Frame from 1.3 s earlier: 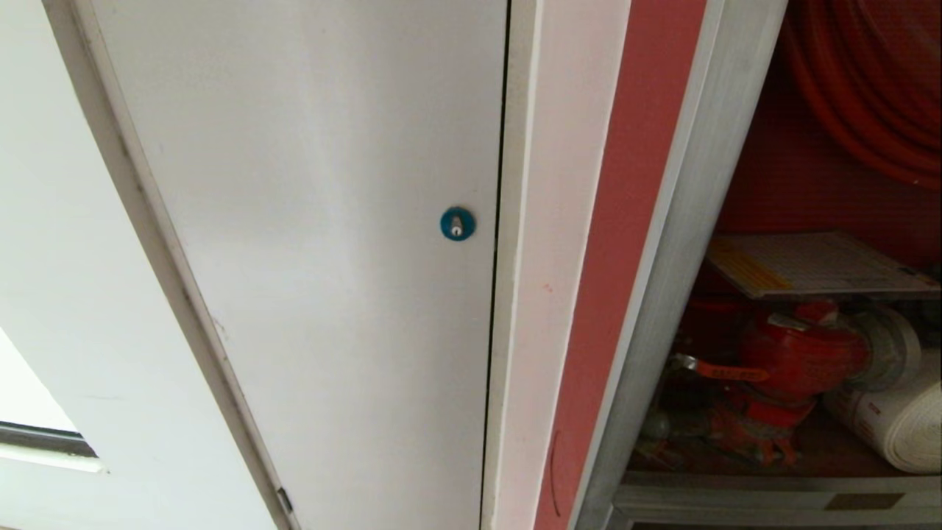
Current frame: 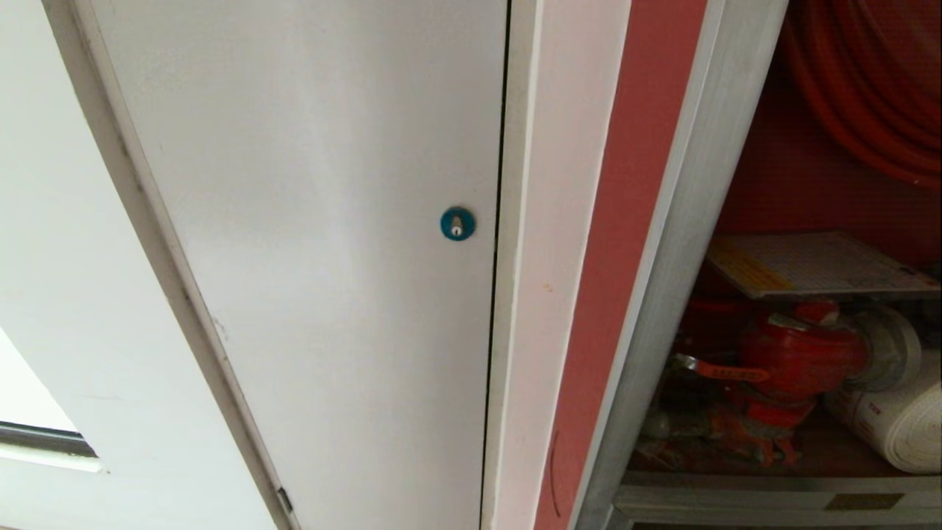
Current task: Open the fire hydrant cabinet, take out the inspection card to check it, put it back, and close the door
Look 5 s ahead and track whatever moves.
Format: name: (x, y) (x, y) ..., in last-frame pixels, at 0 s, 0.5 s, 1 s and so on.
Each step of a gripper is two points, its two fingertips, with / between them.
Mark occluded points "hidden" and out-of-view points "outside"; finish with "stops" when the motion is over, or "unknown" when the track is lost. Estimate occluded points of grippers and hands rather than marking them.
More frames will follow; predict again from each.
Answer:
white and yellow inspection card: (823, 265) (823, 265) (823, 265) (823, 265) (807, 257) (766, 237) (725, 216) (685, 194) (653, 178) (639, 171) (637, 169)
metal-framed glass cabinet door: hidden hidden hidden hidden hidden hidden hidden (916, 306) (908, 284) (900, 259) (898, 256)

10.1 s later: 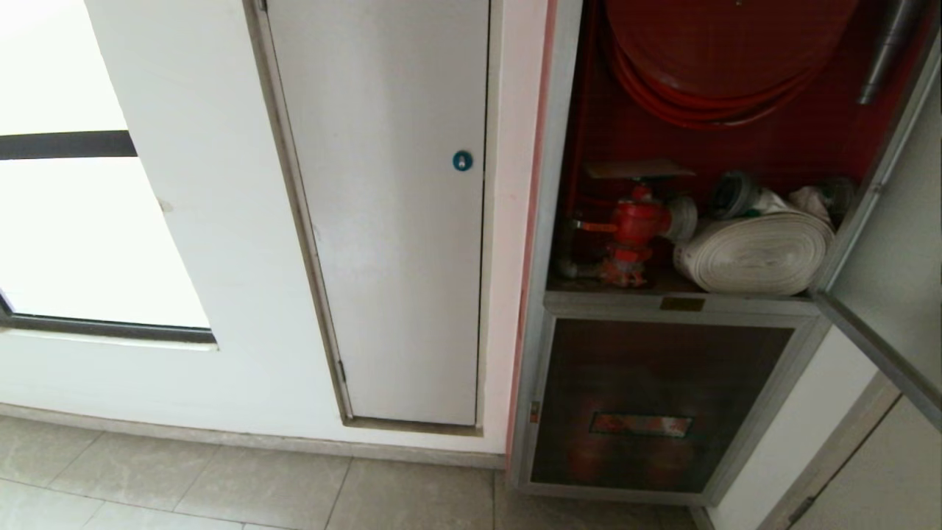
metal-framed glass cabinet door: (898, 256) (898, 256) (898, 257) (897, 265) (895, 281) (889, 301) (842, 254) (793, 164) (764, 159) stops
black robot gripper: outside outside outside outside outside outside outside (738, 214)/(833, 177) (712, 228)/(773, 191) (765, 265)/(835, 228) (899, 283)/(940, 250)

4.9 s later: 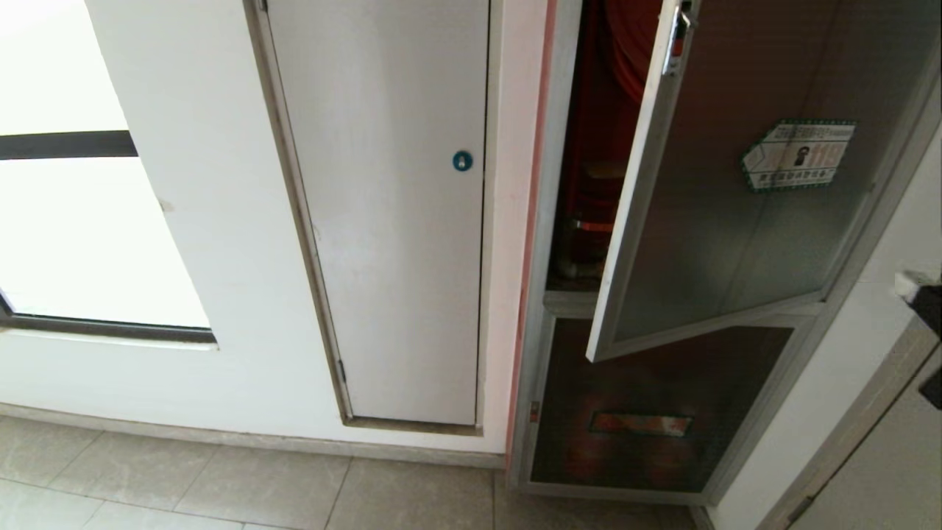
white and yellow inspection card: (637, 169) (637, 169) (637, 169) (637, 169) (637, 169) (637, 169) (637, 169) (637, 169) (641, 171) (651, 177) (660, 183)
metal-framed glass cabinet door: (764, 159) (764, 159) (764, 159) (764, 159) (764, 159) (764, 159) (764, 159) (764, 159) (768, 164) (780, 176) (792, 188)

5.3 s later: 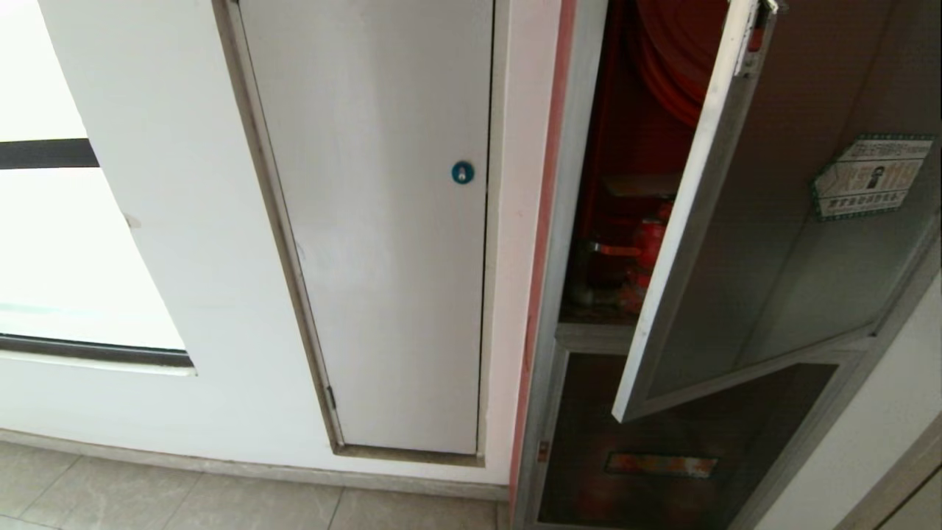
white and yellow inspection card: (665, 185) (709, 207) (754, 229) (790, 246) (794, 248) stops
metal-framed glass cabinet door: (798, 194) hidden hidden hidden hidden (927, 512) (927, 512) (927, 512) (927, 512) hidden (861, 395)

